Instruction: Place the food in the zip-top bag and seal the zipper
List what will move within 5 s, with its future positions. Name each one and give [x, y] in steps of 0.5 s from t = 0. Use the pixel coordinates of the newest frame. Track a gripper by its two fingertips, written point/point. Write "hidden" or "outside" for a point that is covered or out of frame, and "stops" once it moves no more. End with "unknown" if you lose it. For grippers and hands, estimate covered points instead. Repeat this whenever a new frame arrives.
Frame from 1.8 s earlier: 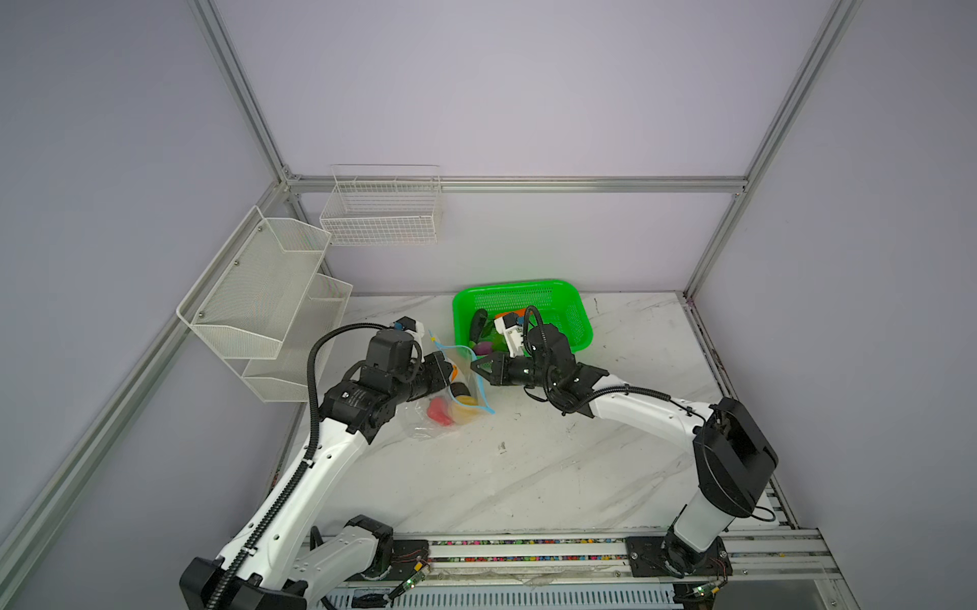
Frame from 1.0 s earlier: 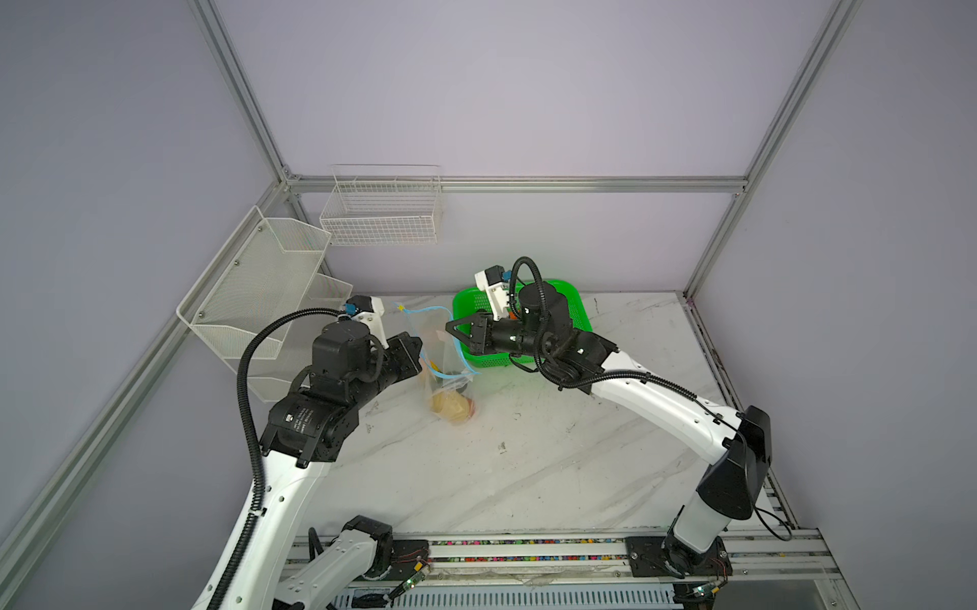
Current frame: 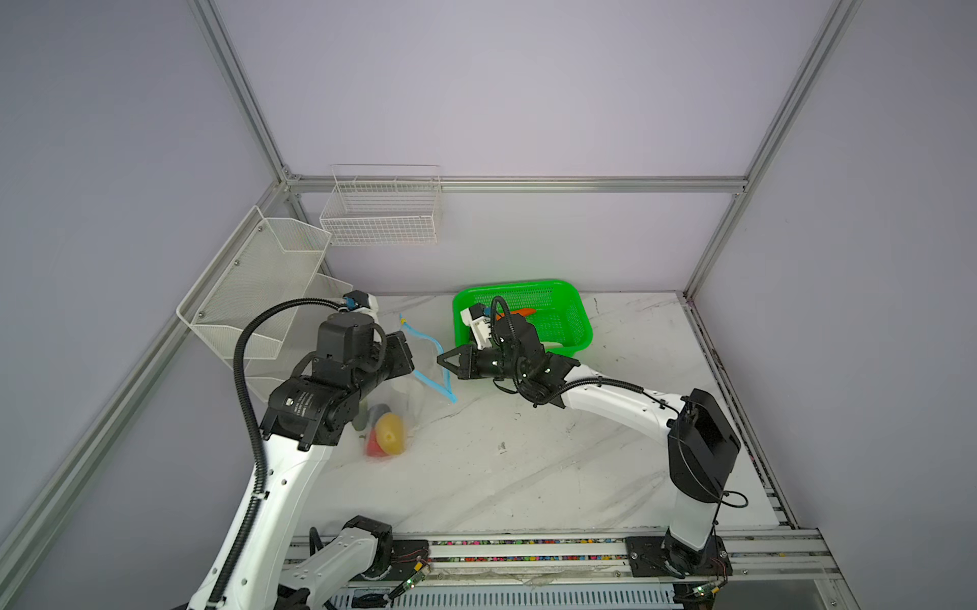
clear zip-top bag with blue zipper: [406, 392] [418, 397] [426, 400] stops
dark avocado-like food: [379, 416] [390, 415] [397, 415] stops
robot's left gripper: [404, 344]/[405, 343] [451, 353]/[452, 352] stops
robot's right gripper: [439, 359]/[440, 359] [469, 371]/[474, 372] [511, 303]/[525, 304] [525, 328]/[541, 327] [531, 336]/[551, 333] [538, 344]/[558, 341] [536, 347]/[555, 343] [529, 355]/[548, 351] [520, 353]/[544, 344] stops

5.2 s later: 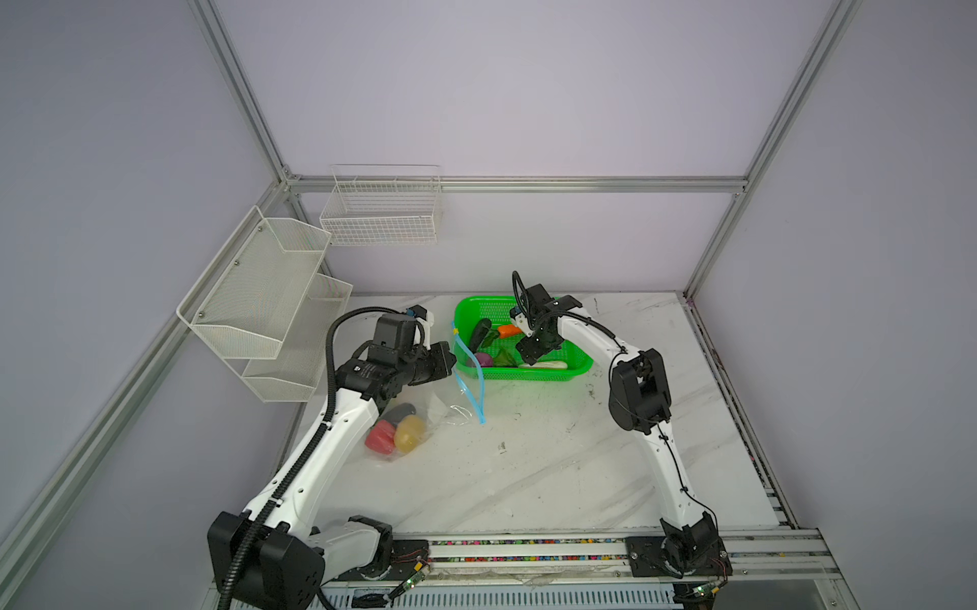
white radish with green leaves: [531, 363] [531, 363] [531, 363] [535, 367] [536, 368] [536, 368] [534, 354] [530, 331] [516, 308] [487, 332] [477, 348]
robot's right gripper: [525, 360]/[544, 346] [534, 337]/[549, 326] [532, 364]/[544, 351] [527, 375]/[540, 359] [525, 372]/[537, 357] [527, 377]/[538, 363] [525, 365]/[535, 354] [522, 332]/[536, 322] [506, 309]/[519, 304] [479, 333]/[490, 328] [464, 357]/[474, 352]

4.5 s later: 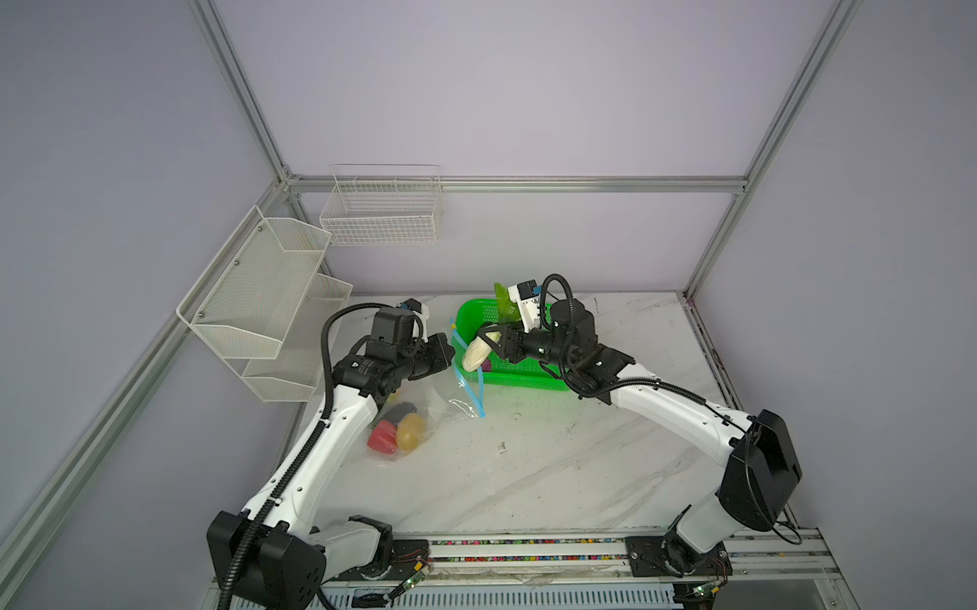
white radish with green leaves: [487, 332] [477, 348] [466, 363] [456, 382] [447, 398] [443, 395] [444, 392] stops
robot's right gripper: [479, 333]/[490, 328] [464, 357]/[474, 352] [457, 361]/[467, 356] [448, 376]/[460, 367] [445, 377]/[458, 368] [436, 370]/[447, 363] [437, 366]/[456, 353] [459, 348]/[482, 334] [483, 366]/[499, 366] [478, 372]/[482, 372] [475, 372]/[480, 373]

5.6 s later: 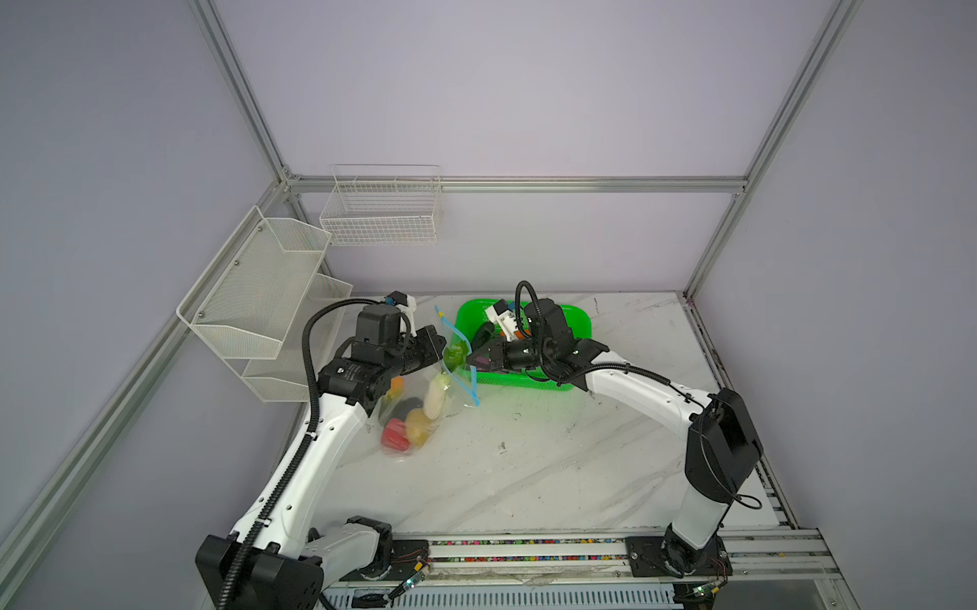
clear zip-top bag with blue zipper: [424, 387] [426, 378] [427, 369] [423, 365] [412, 371] [402, 376] [399, 381] [406, 383] stops
white radish with green leaves: [443, 381] [437, 371] [431, 361] [424, 359] [415, 367] [405, 375] [403, 382] [409, 386] stops
red pepper: [395, 435] [409, 426] [424, 418] [423, 415] [402, 419] [381, 423] [369, 424] stops
yellow potato: [418, 427] [428, 417] [438, 407] [437, 404] [419, 411] [400, 418] stops
dark avocado-like food: [408, 409] [414, 402] [421, 395] [419, 392] [404, 396] [390, 400] [384, 402] [388, 401] stops
robot's left gripper: [444, 341]/[445, 341] [424, 328]/[425, 328] [406, 325]/[407, 325] [392, 327]/[393, 327] [374, 331]/[375, 331] [373, 326]/[374, 325] [414, 327]/[415, 327] [427, 337]/[427, 337] [431, 336]/[432, 336] stops
robot's right gripper: [467, 360]/[468, 360] [450, 336]/[450, 336] [443, 327]/[444, 327] [434, 328]/[434, 328] [428, 322]/[428, 322] [419, 346]/[419, 346] [438, 357]/[442, 358] [474, 342]/[485, 331] [502, 342]/[509, 321] stops

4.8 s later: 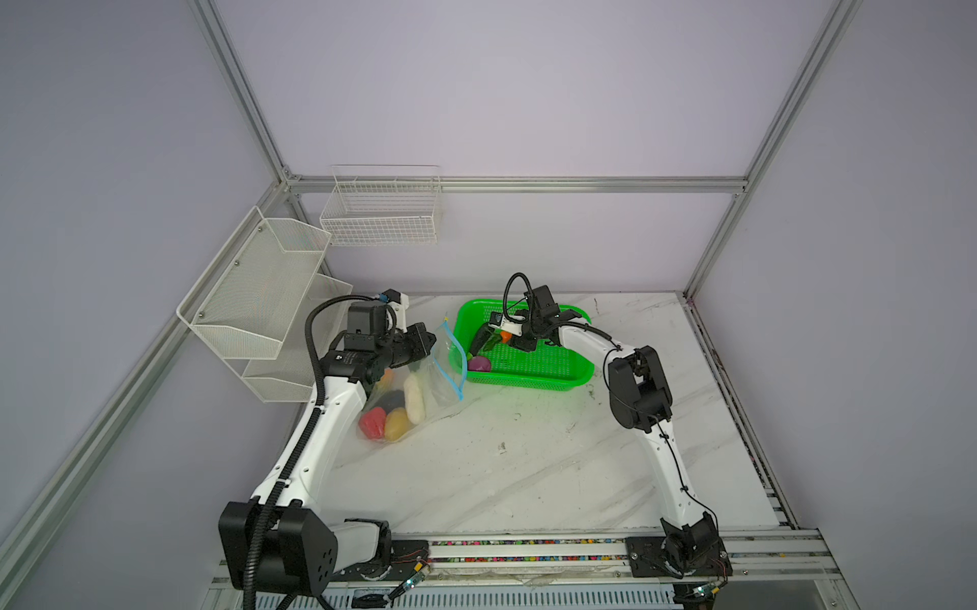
orange carrot with green leaves: [513, 337] [511, 332] [510, 331] [511, 329] [514, 324] [514, 311] [493, 315] [467, 324] [456, 340] [448, 358] [436, 355]
robot's right gripper: [507, 343]/[511, 324] [505, 337]/[508, 318] [503, 338]/[507, 320] [503, 335]/[506, 322] [504, 327]/[509, 315] [501, 308]/[510, 299] [476, 308]/[486, 304] [466, 308]/[474, 304] [453, 328]/[460, 324] [443, 346]/[451, 342] [433, 341]/[443, 337]

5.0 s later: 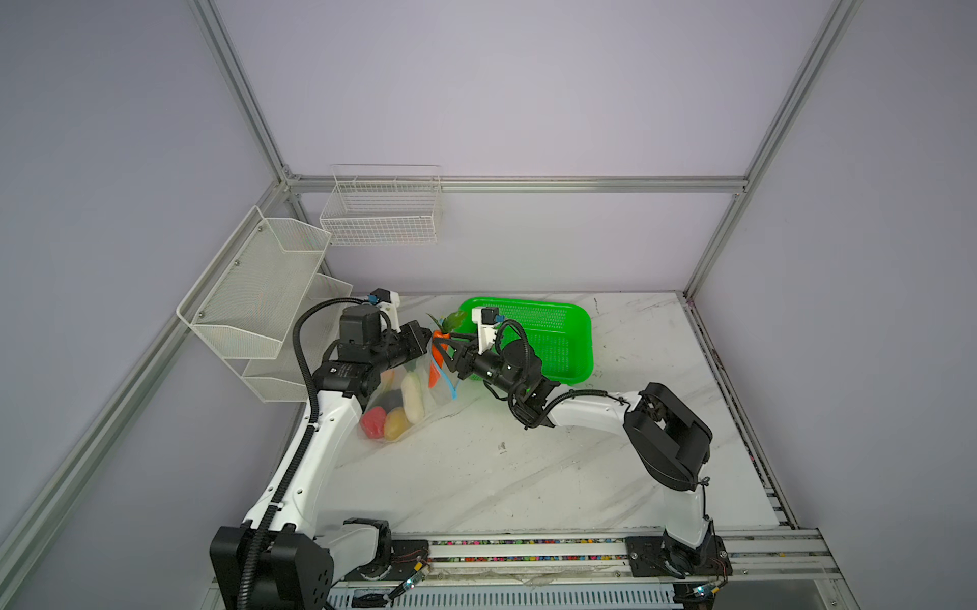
orange carrot with green leaves: [437, 354] [432, 371] stops
dark eggplant: hidden hidden hidden [481, 337] [481, 337] [481, 337] [480, 337] [481, 337] [486, 338] [487, 327] [485, 311]
purple onion: hidden hidden hidden [479, 361] [479, 361] [479, 361] [479, 361] [486, 362] [502, 364] stops
robot's right gripper: [433, 341]/[443, 336] [428, 345]/[441, 339] [429, 336]/[445, 331] [476, 300]/[493, 301] [475, 318]/[493, 320] [476, 324]/[492, 326] [474, 324]/[495, 327] [475, 326]/[492, 329] [475, 329]/[488, 330] [480, 313]/[491, 315] [486, 295]/[496, 298]

